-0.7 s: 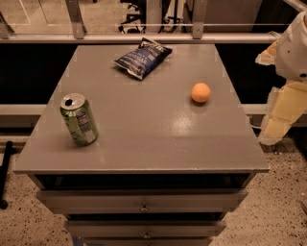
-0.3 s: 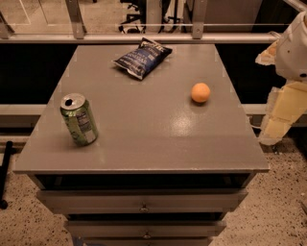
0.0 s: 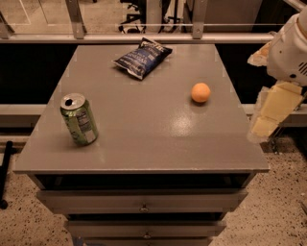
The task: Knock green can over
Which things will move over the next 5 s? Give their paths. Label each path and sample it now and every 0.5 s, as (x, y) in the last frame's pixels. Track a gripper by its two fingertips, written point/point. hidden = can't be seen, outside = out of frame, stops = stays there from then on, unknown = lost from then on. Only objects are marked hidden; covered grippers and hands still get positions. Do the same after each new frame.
green soda can: (79, 120) (79, 120) (79, 120) (79, 120) (79, 120) (79, 120) (79, 120) (79, 120) (78, 117) (77, 112) (78, 101)
robot gripper: (254, 140)/(249, 61) (198, 137)/(204, 68) (175, 135)/(185, 69) (160, 139)/(172, 72) (136, 141)/(152, 76) (107, 144)/(129, 82) (77, 146)/(105, 88) (70, 142)/(102, 88) (63, 131)/(101, 82) (55, 113)/(103, 72) (48, 92)/(108, 61)

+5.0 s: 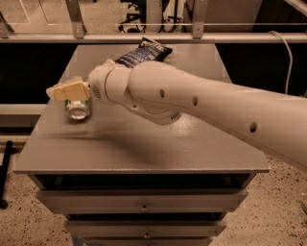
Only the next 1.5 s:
green soda can: (78, 101) (80, 98) (83, 95) (85, 93)
robot gripper: (48, 92)/(108, 61) (60, 88)/(115, 53) (72, 84)/(121, 46) (80, 81)/(125, 41)

